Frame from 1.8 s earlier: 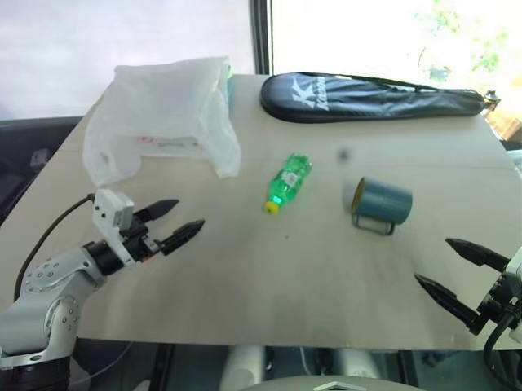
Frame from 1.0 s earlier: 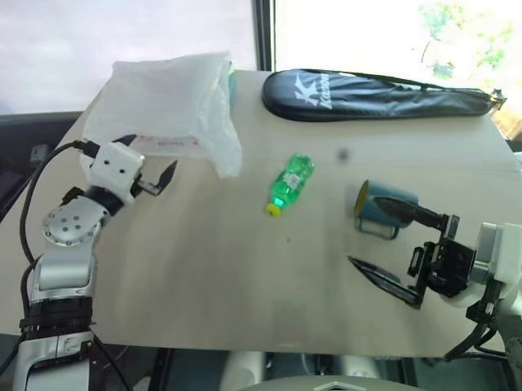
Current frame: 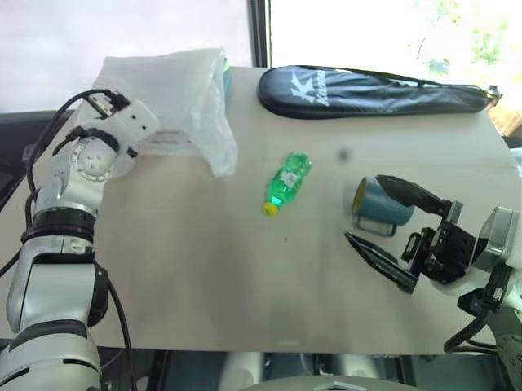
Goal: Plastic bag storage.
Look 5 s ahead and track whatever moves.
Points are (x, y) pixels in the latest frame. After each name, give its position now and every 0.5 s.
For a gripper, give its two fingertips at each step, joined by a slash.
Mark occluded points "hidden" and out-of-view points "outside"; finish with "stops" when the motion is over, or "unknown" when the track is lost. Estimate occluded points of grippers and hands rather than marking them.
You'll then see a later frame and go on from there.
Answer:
white plastic bag: (160, 112) (174, 125) (181, 149) (175, 158) (160, 152) (152, 151) (152, 153) (164, 148) (217, 135) (239, 131) (245, 145)
green plastic bottle: (289, 182) (289, 182) (288, 180) (285, 178) (279, 176) (275, 179) (269, 180) (302, 187) (306, 189) (274, 195) (272, 189)
teal mug: (382, 204) (382, 204) (382, 204) (382, 204) (382, 204) hidden (372, 203) (377, 204) (373, 202) stops
left gripper: (137, 110)/(155, 133) (176, 116)/(167, 128) (194, 139)/(190, 145) (182, 129)/(185, 133) (159, 111)/(165, 113) (156, 112)/(162, 114) (161, 117)/(166, 119) (186, 111)/(191, 113) (229, 77)/(234, 79) (258, 73)/(263, 75) (267, 100)/(271, 103)
right gripper: (344, 231)/(375, 176) (320, 233)/(347, 183) (335, 239)/(364, 205) (317, 223)/(344, 197) (282, 182)/(305, 166) (269, 164)/(286, 155) (257, 174)/(270, 165) (285, 190)/(298, 179) (287, 195)/(302, 182) (255, 201)/(269, 188) (255, 191)/(267, 180)

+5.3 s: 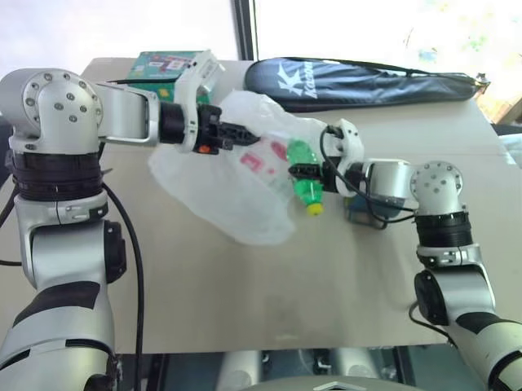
white plastic bag: (243, 167) (254, 181) (249, 181) (254, 173) (255, 177) (255, 181) (253, 179) (247, 178) (256, 183) (264, 189) (269, 192)
green plastic bottle: (304, 174) (265, 182) (232, 191) (233, 184) (236, 186) (239, 187) (236, 187) stops
teal mug: (373, 201) (369, 202) (376, 203) (381, 201) (383, 199) (373, 201) (312, 200) (267, 173) stops
left gripper: (259, 137)/(260, 139) (271, 145)/(273, 147) (265, 144)/(266, 146) (278, 131)/(279, 133) (270, 138)/(272, 141) (270, 144)/(271, 146) (276, 134)/(277, 136) (259, 137)/(262, 139) (226, 119)/(233, 119) (193, 101)/(203, 99) (188, 111)/(203, 112)
right gripper: (288, 170)/(299, 164) (267, 171)/(279, 163) (279, 176)/(303, 164) (345, 214)/(366, 178) (352, 214)/(375, 188) (348, 222)/(372, 195) (294, 230)/(313, 194) (256, 171)/(280, 151) (304, 159)/(336, 138) (352, 147)/(392, 125) (384, 151)/(428, 129)

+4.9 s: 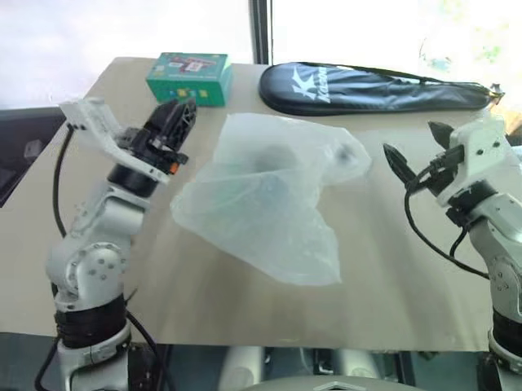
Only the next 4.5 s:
white plastic bag: (269, 192) (269, 192) (265, 193) (265, 193) (264, 193) (260, 192) (255, 158) (255, 139) (273, 165) (295, 194)
green plastic bottle: (234, 188) (234, 188) (229, 189) (229, 189) (229, 189) (228, 189) (222, 191) (241, 175) (264, 166) (285, 160)
teal mug: (270, 172) (270, 172) (266, 173) (266, 173) (266, 173) (264, 173) (263, 166) (270, 161) (296, 186) (320, 204)
left gripper: (179, 99)/(194, 98) (224, 160)/(238, 167) (249, 219)/(255, 235) (277, 263)/(276, 294) (300, 225)/(295, 270) (316, 240)/(313, 258) (248, 122)/(253, 128) (179, 62)/(188, 67) (195, 125)/(206, 132) (200, 189)/(219, 204)
right gripper: (383, 143)/(428, 122) (386, 179)/(425, 156) (351, 171)/(379, 150) (336, 154)/(352, 143) (333, 150)/(340, 146) (331, 148)/(337, 145) (343, 121)/(348, 118) (359, 124)/(366, 114) (372, 180)/(382, 161) (378, 236)/(410, 209)

